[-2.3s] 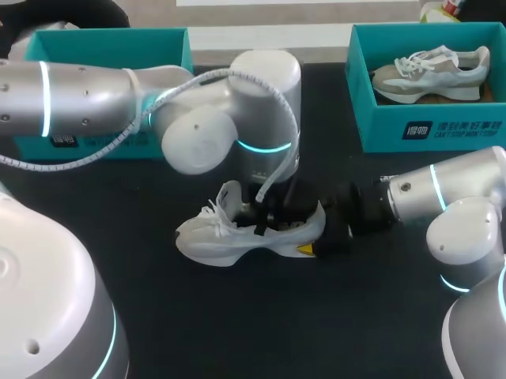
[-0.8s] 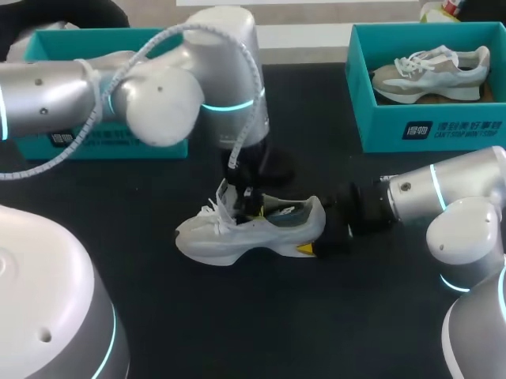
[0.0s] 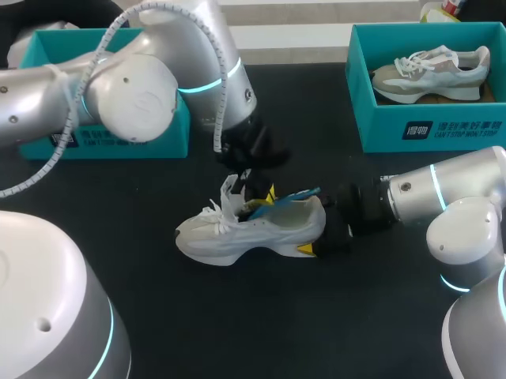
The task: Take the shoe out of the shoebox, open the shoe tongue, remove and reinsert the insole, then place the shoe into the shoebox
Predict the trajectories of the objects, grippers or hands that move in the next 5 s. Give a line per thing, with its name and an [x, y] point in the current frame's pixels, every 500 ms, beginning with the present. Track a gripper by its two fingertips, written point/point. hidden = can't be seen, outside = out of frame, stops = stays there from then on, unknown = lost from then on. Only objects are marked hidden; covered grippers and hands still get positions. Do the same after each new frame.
blue and black insole: [264, 212] [270, 213] [270, 213] [270, 213] [270, 213] [270, 213] [272, 212] [277, 202] [283, 188] [289, 153] [293, 135]
robot's left gripper: [268, 205]/[268, 206] [284, 209]/[282, 213] [288, 203]/[285, 218] [282, 207]/[280, 226] [287, 206]/[289, 225] [289, 203]/[291, 221] [291, 210]/[292, 213] [299, 196]/[299, 198] [300, 175]/[300, 177] [310, 139]/[310, 141] [320, 100]/[319, 102]

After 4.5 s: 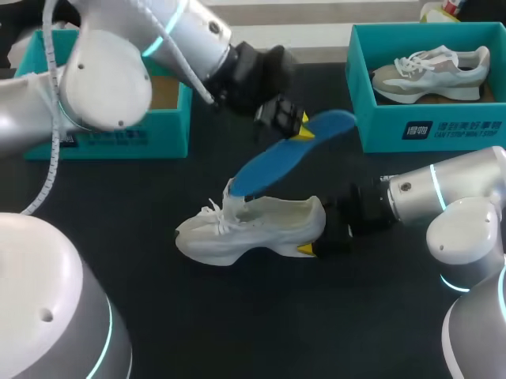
blue and black insole: [289, 153] [293, 135] [296, 117] [300, 106] [304, 98] [308, 90] [313, 112] [318, 142] [319, 148] stops
robot's left gripper: [310, 139]/[310, 141] [320, 100]/[319, 102] [309, 97]/[308, 99] [309, 89]/[308, 91] [315, 51]/[315, 51] [315, 50]/[315, 49] [318, 64]/[318, 63] [325, 103]/[325, 102] stops

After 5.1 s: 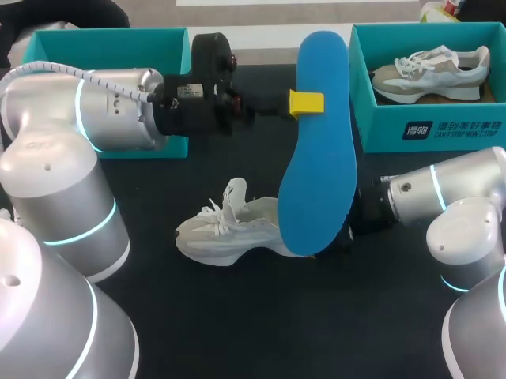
robot's right gripper: [299, 253]/[296, 218] [303, 251]/[302, 217] [317, 249]/[313, 214] [322, 236]/[319, 204] [318, 234]/[316, 201] [315, 229]/[311, 195] [308, 229]/[304, 195] [304, 229]/[299, 194] [303, 229]/[299, 194] [297, 218]/[295, 184] [282, 223]/[279, 191]

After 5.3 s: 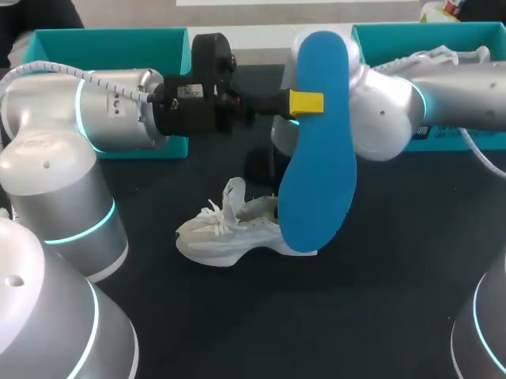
white sneaker: [250, 230] [247, 232] [257, 219] [266, 207] [272, 203] [273, 213] [274, 221] stops
robot's right gripper: [278, 223]/[277, 207] [275, 220]/[275, 219] [286, 221]/[287, 220] [293, 221]/[294, 220] [296, 223]/[298, 223] [295, 235]/[296, 235] [287, 239]/[298, 239] [285, 227]/[321, 234] [286, 224]/[322, 232] [284, 193]/[313, 210] [311, 179]/[328, 204]

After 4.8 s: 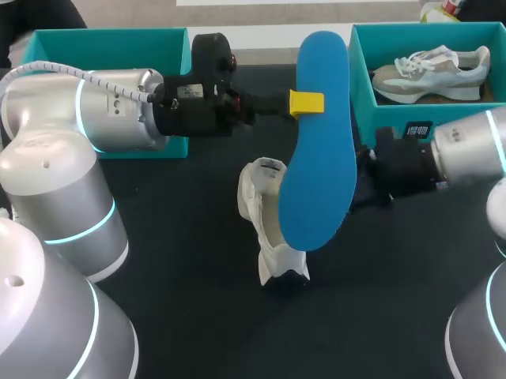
blue and black insole: [319, 147] [319, 147] [319, 147] [317, 144] [302, 131] [280, 114] [262, 115] [251, 137] [246, 141] [251, 145] [266, 153]
robot's left gripper: [324, 106]/[323, 105] [324, 106]/[323, 105] [324, 106]/[323, 105] [324, 106]/[323, 105] [311, 105]/[311, 105] [266, 102]/[266, 104] [265, 103]/[265, 105] [247, 140]/[246, 142] [241, 149]/[241, 151] [244, 159]/[243, 161] [264, 169]/[264, 170]
robot's right gripper: [305, 184]/[325, 208] [311, 155]/[321, 185] [313, 129]/[323, 162] [312, 127]/[322, 160] [312, 127]/[322, 160] [312, 127]/[321, 160] [312, 127]/[321, 160] [312, 127]/[321, 160] [312, 127]/[321, 160] [303, 121]/[310, 154] [282, 124]/[288, 149]

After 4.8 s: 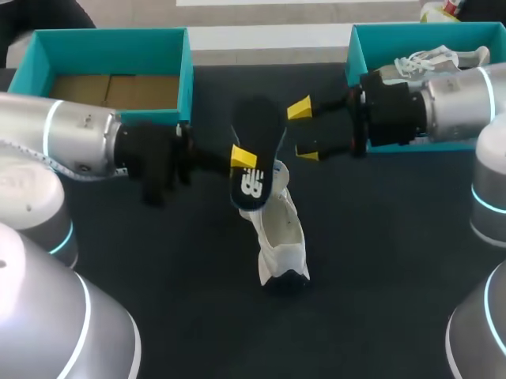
blue and black insole: [257, 152] [281, 154] [283, 156] [284, 158] [286, 160] [285, 163] [283, 166] [280, 168] [275, 168] stops
robot's left gripper: [253, 165]/[253, 167] [280, 167]/[279, 169] [283, 172]/[282, 173] [276, 166]/[275, 176] [254, 127]/[241, 158] [264, 120]/[236, 150] [276, 116]/[236, 144] [274, 124]/[224, 141] [284, 123]/[230, 132] [289, 123]/[235, 126] [292, 120]/[238, 123]
robot's right gripper: [289, 119]/[296, 152] [277, 132]/[280, 143] [280, 134]/[282, 143] [283, 143]/[284, 145] [286, 149]/[286, 150] [285, 151]/[285, 152] [283, 155]/[283, 156] [279, 157]/[279, 158] [274, 157]/[275, 158] stops

